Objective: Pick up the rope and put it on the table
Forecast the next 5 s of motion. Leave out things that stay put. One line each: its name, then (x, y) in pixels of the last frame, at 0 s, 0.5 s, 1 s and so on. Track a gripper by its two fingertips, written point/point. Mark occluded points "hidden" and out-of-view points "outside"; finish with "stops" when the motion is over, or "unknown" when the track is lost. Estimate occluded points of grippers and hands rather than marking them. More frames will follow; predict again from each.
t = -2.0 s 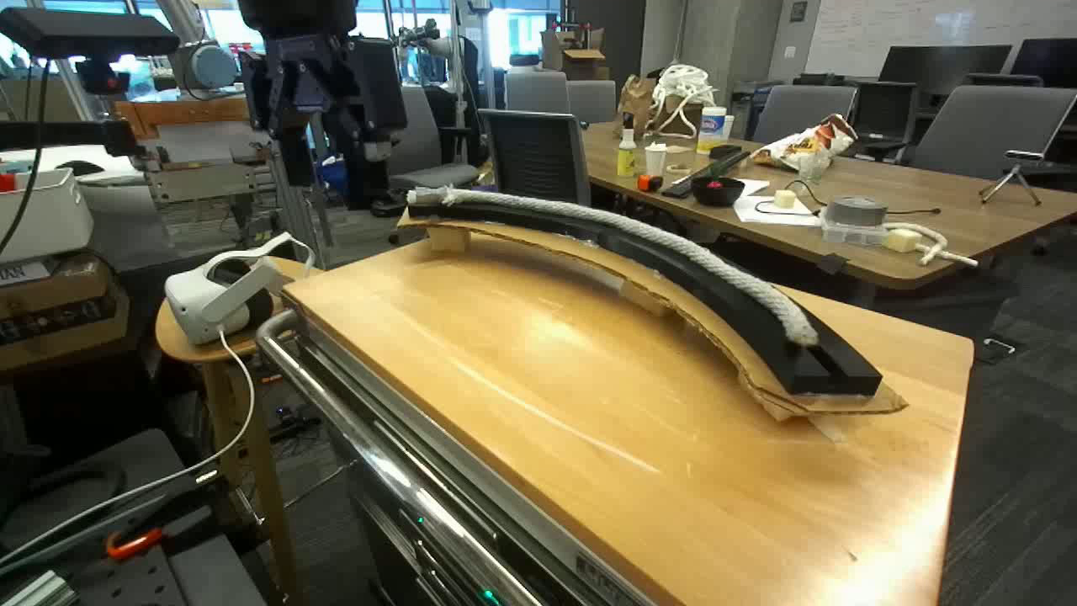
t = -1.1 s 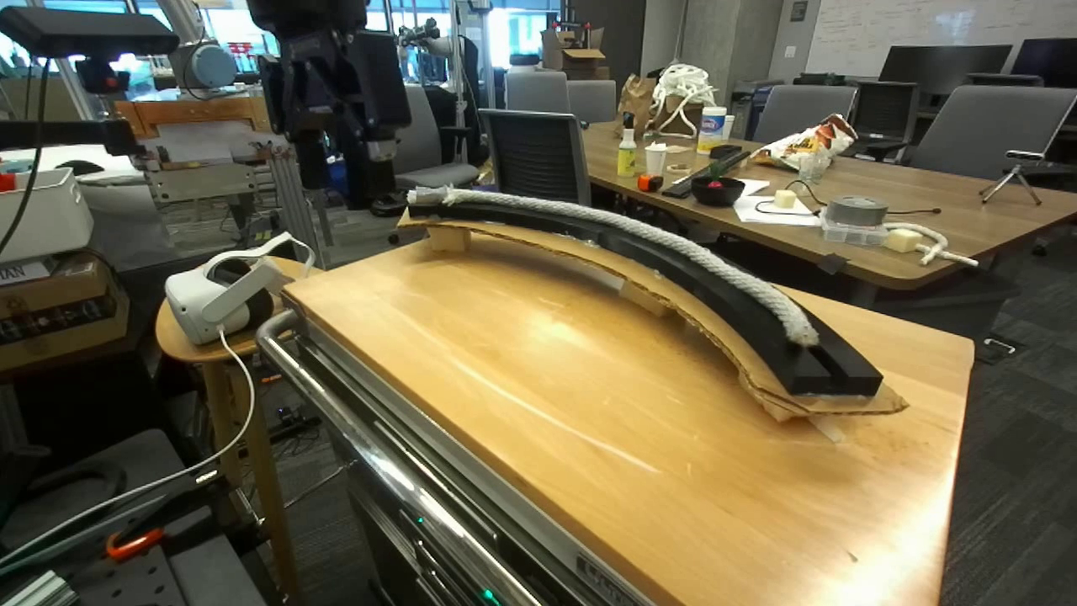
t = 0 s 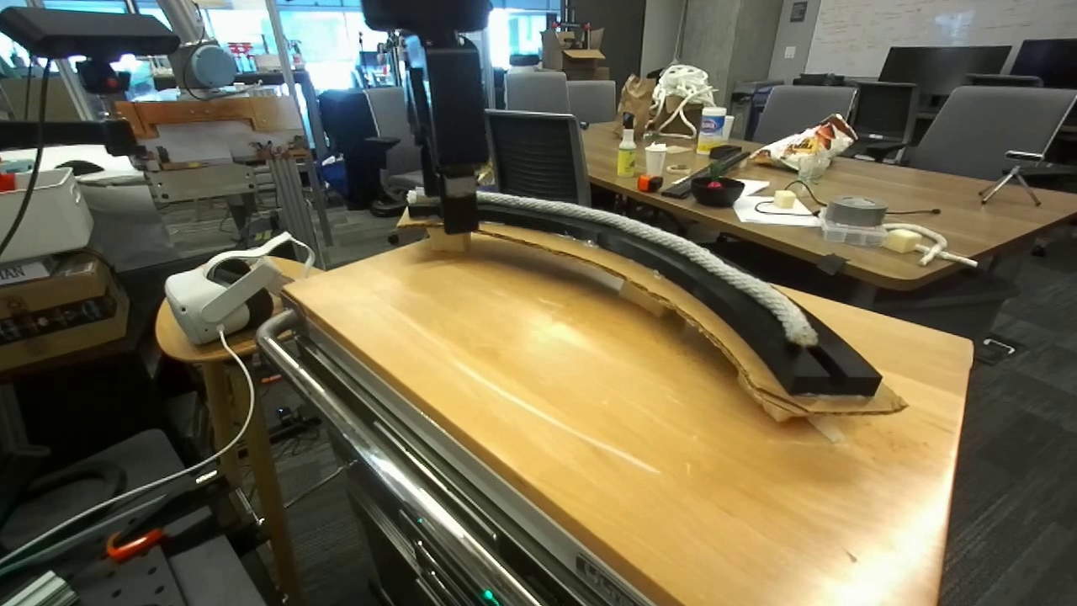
white rope: (633, 229) (633, 229) (633, 229) (633, 229) (633, 229) (633, 229) (633, 229) (633, 229) (633, 229) (650, 234) (620, 260)
gripper: (465, 232)/(442, 199) (527, 270)/(517, 223) (481, 206)/(475, 169) (492, 151)/(477, 130) (500, 155)/(487, 135) (483, 145)/(470, 127) (478, 184)/(468, 170) (475, 195)/(469, 185) (474, 201)/(473, 197) (491, 185)/(491, 184) (429, 187)/(431, 185)

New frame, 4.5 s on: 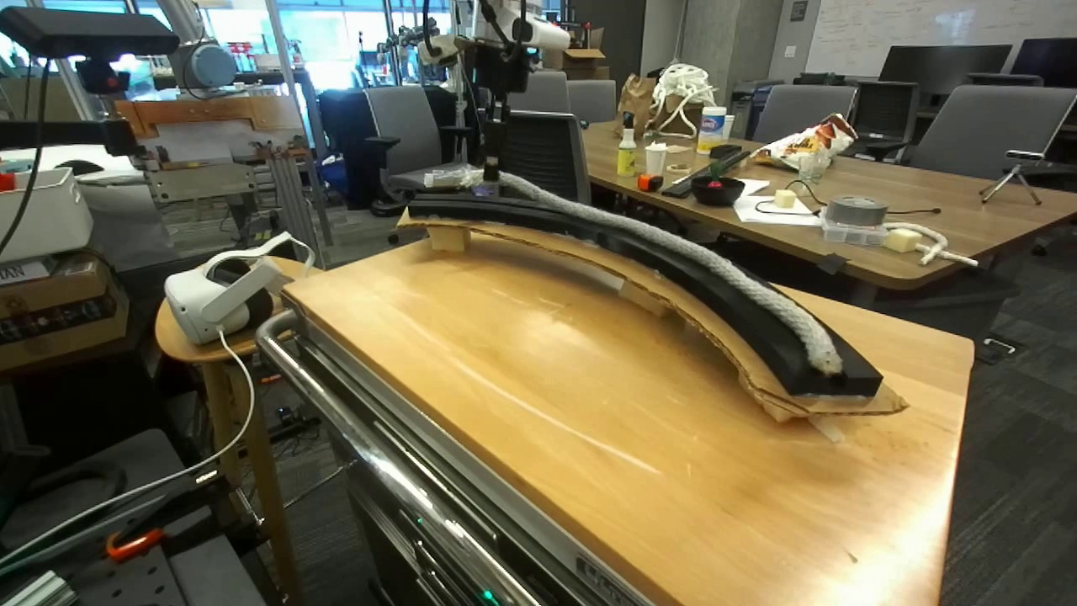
white rope: (651, 234) (618, 261) (584, 289) (576, 296) stops
gripper: (492, 182)/(492, 181) (421, 191)/(424, 189) (384, 266)/(391, 263) (400, 239)/(433, 221) (390, 220)/(435, 198) (488, 211)/(535, 180) (505, 228)/(555, 193) (590, 236)/(643, 199) (738, 226)/(802, 191) (697, 286)/(758, 262) (716, 320)/(750, 307)

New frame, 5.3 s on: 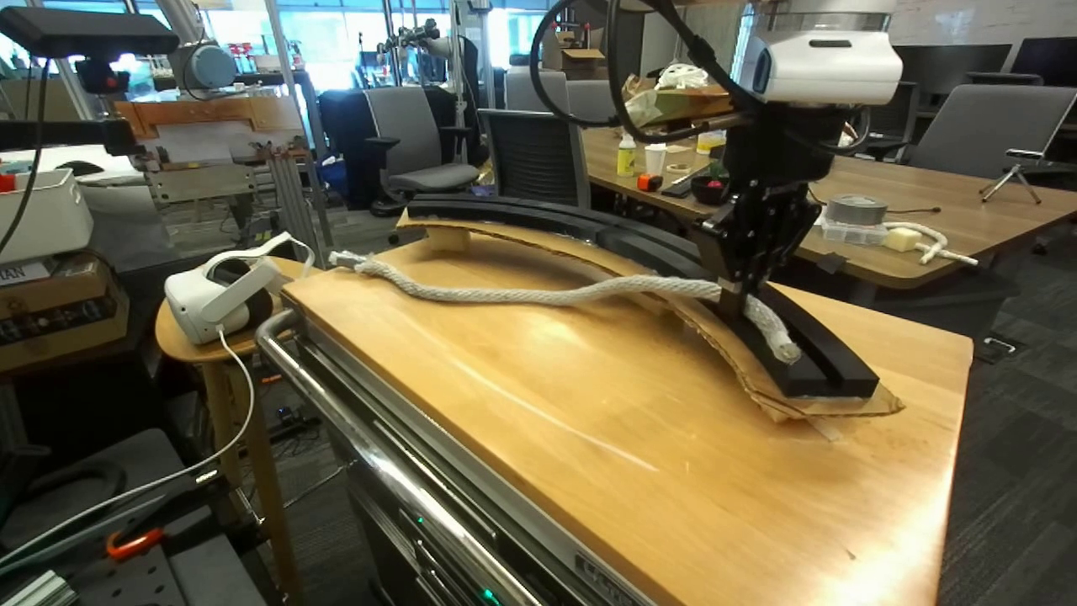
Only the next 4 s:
white rope: (570, 298) (563, 308) (525, 303) (527, 302) (539, 303) stops
gripper: (731, 318)/(741, 314) (746, 325)/(756, 323) (600, 339)/(612, 339) (589, 377)/(600, 377) (602, 414)/(626, 414) (638, 348)/(741, 335) (651, 167)/(829, 100) (629, 187)/(721, 135) (612, 111)/(667, 83)

